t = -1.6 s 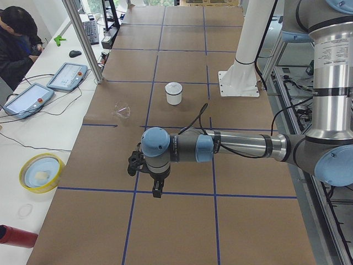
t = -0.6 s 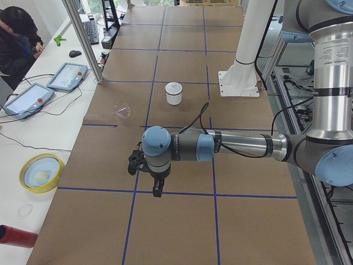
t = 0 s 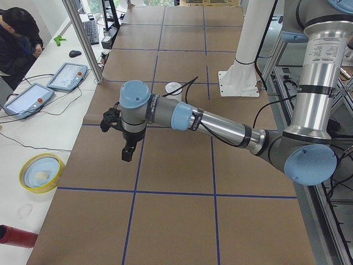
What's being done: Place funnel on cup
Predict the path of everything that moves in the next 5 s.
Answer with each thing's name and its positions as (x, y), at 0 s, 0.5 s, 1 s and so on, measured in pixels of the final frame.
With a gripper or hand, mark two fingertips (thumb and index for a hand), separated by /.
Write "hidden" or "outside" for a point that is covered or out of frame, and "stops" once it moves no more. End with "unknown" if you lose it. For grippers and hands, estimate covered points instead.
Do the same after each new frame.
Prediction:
robot's left gripper: (129, 159)/(138, 141) (118, 124)/(126, 107) (142, 99)/(146, 84) (161, 87)/(160, 76) (172, 87)/(169, 78) (175, 88)/(172, 80) (175, 88)/(172, 79) (176, 89)/(174, 80) (176, 88)/(175, 82) (174, 83)/(173, 79) (177, 88)/(177, 84)

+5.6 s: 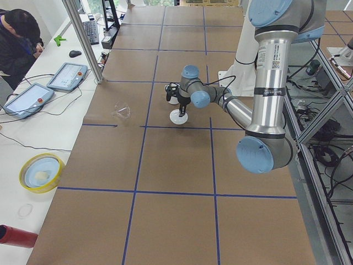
robot's left gripper: (181, 116)/(181, 111) (182, 119)/(183, 114) (183, 118)/(183, 114) (182, 119)/(182, 112) (171, 110)/(171, 98) (153, 98)/(146, 85) (134, 100)/(123, 91) (126, 109)/(117, 102) (124, 108)/(115, 101) (120, 106)/(117, 103) (119, 105)/(118, 104)

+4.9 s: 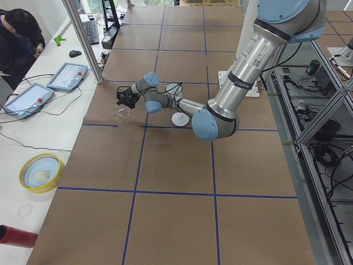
clear glass funnel: (122, 112) (122, 112) (122, 112) (122, 110) (124, 96) (132, 87) (150, 84) (167, 81) (175, 81) (174, 83) (174, 86)
robot's left gripper: (119, 104)/(118, 104) (119, 104)/(117, 102) (119, 107)/(116, 104) (118, 106)/(117, 105) (116, 94)/(116, 94) (129, 74)/(129, 73) (156, 70)/(156, 70) (174, 73)/(174, 73) (173, 76)/(173, 76) (173, 80)/(173, 79) (173, 80)/(173, 79)

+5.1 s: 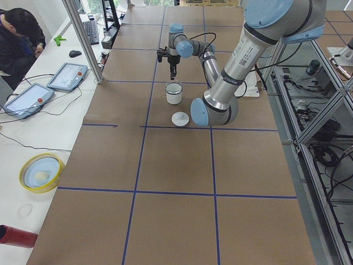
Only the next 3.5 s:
human hand on the right: (36, 52)/(37, 54) (37, 51)/(39, 54) (38, 50)/(40, 53) (37, 51)/(39, 53) (37, 51)/(39, 53) (37, 51)/(38, 53) (39, 49)/(41, 52) (41, 47)/(43, 50)
robot's left gripper: (173, 81)/(172, 79) (172, 79)/(171, 70) (151, 87)/(156, 77) (136, 148)/(145, 133) (158, 189)/(162, 170) (165, 198)/(167, 178) stops

